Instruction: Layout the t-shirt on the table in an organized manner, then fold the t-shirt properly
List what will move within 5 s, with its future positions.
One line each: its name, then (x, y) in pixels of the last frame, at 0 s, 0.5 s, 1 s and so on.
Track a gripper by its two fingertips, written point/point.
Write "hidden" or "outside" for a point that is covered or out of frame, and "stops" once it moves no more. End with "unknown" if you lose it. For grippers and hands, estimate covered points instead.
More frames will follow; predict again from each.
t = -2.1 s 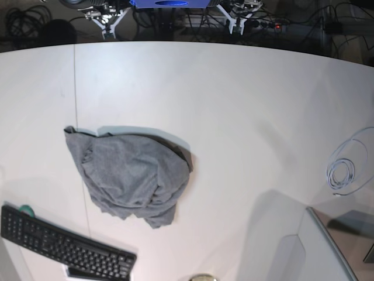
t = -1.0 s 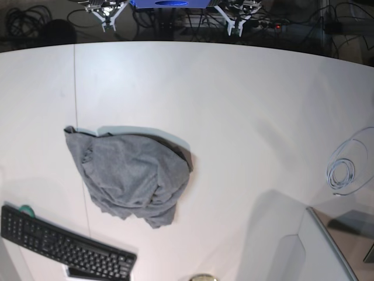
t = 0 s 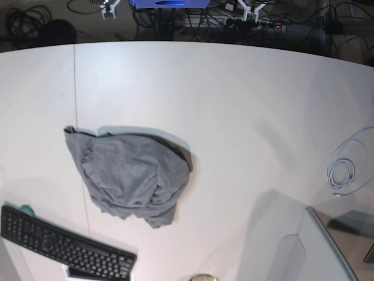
grey t-shirt: (132, 173) (132, 173) (132, 173) (132, 173) (131, 173) (128, 169) (118, 158) (99, 145) (86, 136) (100, 136) (121, 138)
robot's left gripper: (245, 0)/(245, 0) (265, 8)/(265, 8) (255, 81)/(255, 81) (202, 143)/(202, 143) (197, 172)/(187, 171) (222, 150)/(221, 150) (212, 158)/(211, 157) (165, 151)/(164, 151) (144, 146)/(143, 146) (135, 144)/(134, 144) (121, 118)/(121, 117)
robot's right gripper: outside outside (49, 51)/(49, 51) (59, 140)/(34, 138) (76, 149)/(53, 146) (70, 128)/(69, 128) (32, 142)/(31, 142) outside outside outside (4, 133)/outside

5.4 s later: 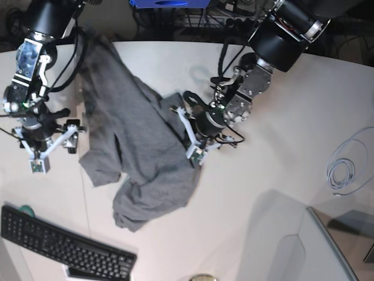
grey t-shirt: (138, 139) (149, 137) (161, 134) (165, 133) (165, 133) (165, 133) (165, 133) (165, 133) (165, 133) (147, 133) (120, 133)
robot's left gripper: (189, 141)/(189, 140) (243, 166)/(243, 166) (288, 104)/(288, 104) (286, 101)/(286, 101) (285, 101)/(285, 101) (285, 101)/(284, 101) (284, 101)/(284, 101) (285, 101)/(284, 101) (290, 101)/(279, 102) (285, 102)/(264, 103) (233, 116)/(208, 108)
robot's right gripper: (71, 154)/(47, 153) (115, 142)/(91, 147) (129, 151)/(108, 157) (119, 153)/(118, 153) (130, 155)/(111, 159) (117, 159)/(117, 159) (64, 174)/(63, 174) (113, 144)/(97, 146) (111, 129)/(111, 129) (73, 170)/(72, 170) (22, 158)/(21, 157)

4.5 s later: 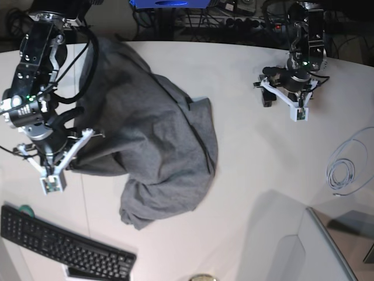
grey t-shirt: (147, 133) (120, 133) (110, 135) (127, 141) (138, 146) (128, 150) (135, 151) (200, 142) (210, 143) (216, 143) (216, 143)
robot's left gripper: (285, 102)/(264, 103) (233, 116)/(208, 108) (186, 143)/(162, 135) (161, 145)/(160, 145) (182, 204)/(180, 203) (154, 211)/(151, 210) (197, 139)/(195, 138) (266, 166)/(264, 166) (322, 167)/(294, 171) (310, 148)/(275, 146) (241, 108)/(209, 100)
robot's right gripper: (73, 170)/(72, 170) (22, 158)/(21, 157) (22, 159)/(21, 159) (27, 151)/(26, 151) (75, 171)/(74, 171) (16, 163)/(15, 163) (86, 128)/(85, 128) (186, 103)/(185, 103) (152, 145)/(125, 160) (159, 180)/(136, 183) (163, 184)/(141, 183)

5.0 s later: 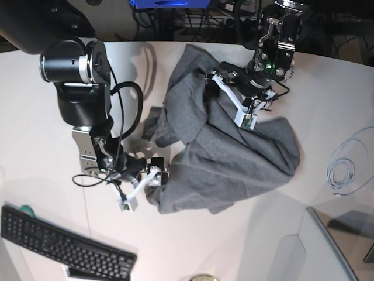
grey t-shirt: (216, 143) (216, 140) (216, 140) (201, 138) (175, 133) (197, 141) (199, 143) (198, 142) (197, 141) (188, 142) (179, 141)
robot's left gripper: (241, 108)/(209, 100) (252, 99)/(219, 89) (200, 144)/(165, 131) (241, 155)/(209, 149) (177, 149)/(150, 128) (200, 163)/(167, 145) (226, 111)/(195, 94) (229, 122)/(196, 104) (267, 127)/(233, 114) (273, 132)/(238, 121) (165, 139)/(134, 113)
robot's right gripper: (163, 184)/(141, 183) (163, 182)/(142, 180) (133, 181)/(110, 181) (106, 163)/(84, 165) (88, 168)/(67, 166) (90, 183)/(69, 181) (109, 175)/(89, 171) (124, 176)/(104, 172) (111, 175)/(110, 174) (84, 191)/(83, 191) (81, 200)/(79, 200)

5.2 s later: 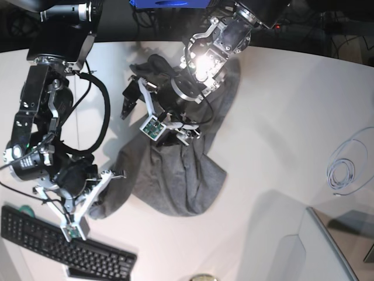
grey t-shirt: (175, 140) (182, 142) (188, 144) (189, 149) (189, 155) (188, 158) (182, 156) (178, 150) (179, 145) (179, 145) (173, 155)
robot's left gripper: (156, 142)/(126, 117) (236, 154)/(203, 144) (249, 155)/(213, 142) (215, 118)/(185, 98) (248, 146)/(214, 129) (252, 159)/(216, 143) (275, 146)/(241, 136) (276, 147)/(242, 137) (321, 126)/(290, 121) (314, 115)/(283, 111) (286, 113)/(254, 102)
robot's right gripper: (98, 204)/(97, 204) (137, 187)/(136, 187) (132, 200)/(131, 200) (128, 218)/(127, 219) (118, 223)/(117, 223) (144, 222)/(143, 223) (176, 136)/(175, 137) (172, 66)/(167, 71) (130, 144)/(103, 156) (147, 173)/(124, 176) (136, 191)/(135, 191)

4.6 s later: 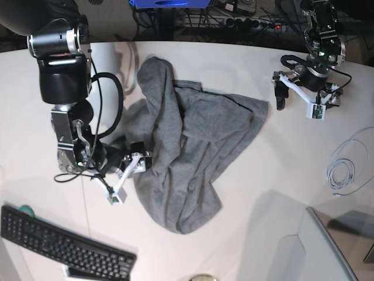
grey t-shirt: (179, 145) (171, 158) (167, 171) (164, 173) (159, 165) (159, 164) (159, 164) (164, 145) (170, 127) (170, 125) (171, 124)
robot's left gripper: (313, 113)/(282, 109) (255, 109)/(223, 93) (211, 154)/(182, 138) (209, 189)/(180, 176) (320, 138)/(288, 135) (326, 94)/(297, 96) (325, 90)/(296, 93) (325, 93)/(296, 95) (324, 98)/(296, 102) (325, 110)/(304, 112) (216, 116)/(216, 116)
robot's right gripper: (148, 169)/(125, 172) (134, 202)/(133, 202) (124, 228)/(123, 229) (145, 139)/(144, 140) (161, 93)/(142, 109) (162, 192)/(140, 195) (145, 196)/(145, 196) (173, 198)/(172, 198) (234, 84)/(233, 86) (211, 133)/(193, 153) (103, 173)/(103, 173)

